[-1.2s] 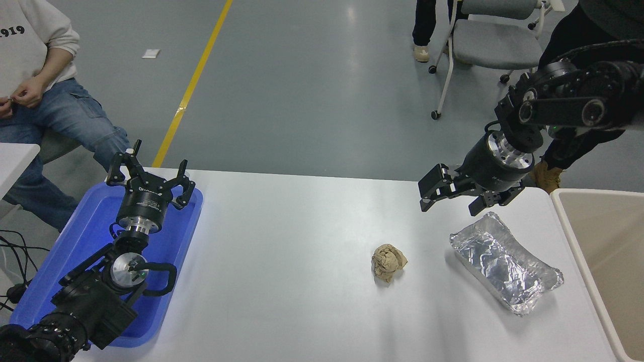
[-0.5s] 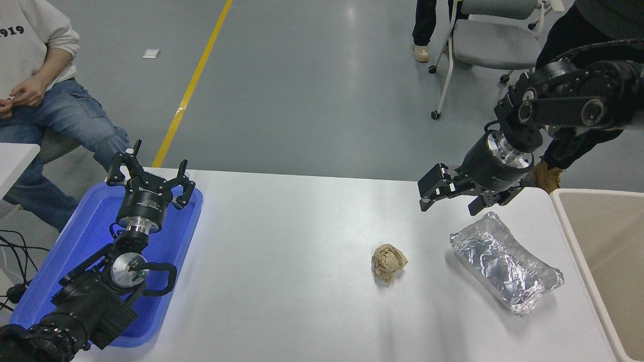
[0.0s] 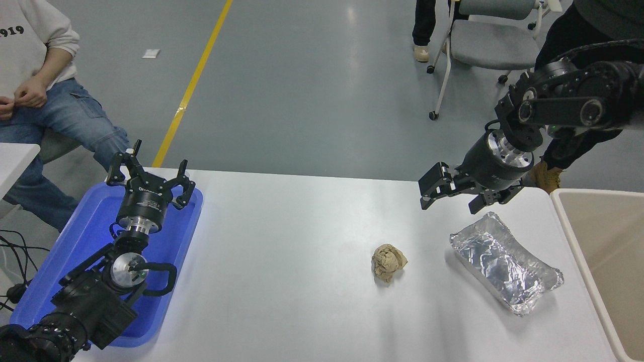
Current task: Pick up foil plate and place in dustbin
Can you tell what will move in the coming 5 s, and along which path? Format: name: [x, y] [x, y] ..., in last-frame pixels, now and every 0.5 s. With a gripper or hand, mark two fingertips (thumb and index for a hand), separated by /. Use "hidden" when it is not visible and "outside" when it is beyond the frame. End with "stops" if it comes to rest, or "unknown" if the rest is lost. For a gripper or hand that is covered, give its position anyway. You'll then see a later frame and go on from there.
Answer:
foil plate: [504, 263] [504, 263] [504, 263] [504, 263] [504, 263] [504, 263] [504, 263] [504, 263] [499, 266] [506, 254] [535, 199]
robot's right gripper: [426, 205]/[471, 209] [430, 201]/[474, 207] [484, 190]/[532, 198] [547, 224]/[599, 240] [557, 247]/[601, 275] [551, 259]/[587, 294] [541, 273]/[572, 307] [527, 281]/[544, 299] [531, 295]/[531, 295] [542, 285]/[542, 285] [581, 229]/[581, 229]

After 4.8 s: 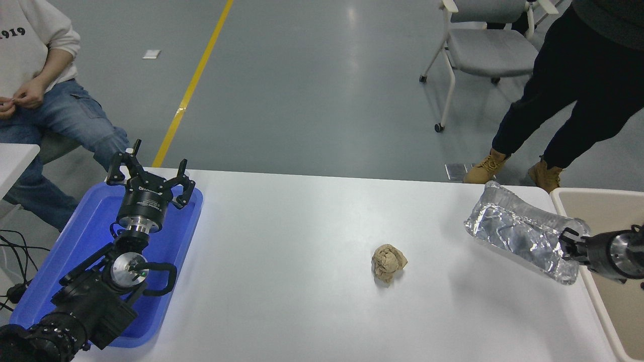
foil plate: [525, 232] [549, 154] [571, 102] [591, 94] [623, 117] [633, 164] [630, 224] [628, 250] hidden hidden hidden
right hand: [15, 95]/[14, 101] [17, 94]/[15, 100] [15, 94]/[14, 99] [17, 93]/[15, 99] [5, 92]/[7, 97] [1, 67]/[3, 74] [8, 78]/[7, 85] [6, 90]/[7, 97] [4, 92]/[2, 99] stops
robot's right gripper: [566, 258]/[566, 258] [598, 180]/[598, 180] [634, 123]/[634, 123] outside outside outside outside outside outside outside outside

